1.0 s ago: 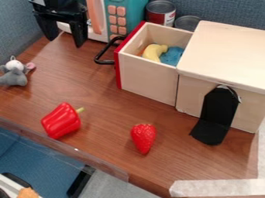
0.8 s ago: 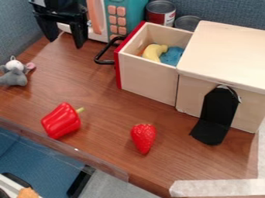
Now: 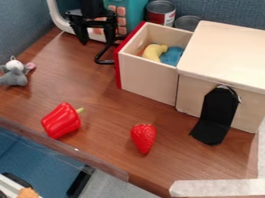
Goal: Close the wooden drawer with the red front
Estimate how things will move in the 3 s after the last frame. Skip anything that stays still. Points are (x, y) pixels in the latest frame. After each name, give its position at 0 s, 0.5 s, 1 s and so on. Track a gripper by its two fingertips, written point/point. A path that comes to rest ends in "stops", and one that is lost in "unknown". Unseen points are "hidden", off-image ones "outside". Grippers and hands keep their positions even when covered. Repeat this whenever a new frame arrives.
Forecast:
wooden drawer with red front: (154, 64) (154, 64) (155, 64) (166, 68) (183, 72) (210, 80) (215, 82)
black robot gripper: (84, 44)/(111, 45) (89, 60)/(112, 58) (99, 67)/(109, 68) (110, 66)/(116, 67) (125, 70)/(131, 70) (149, 78)/(154, 79) (154, 80)/(159, 81)

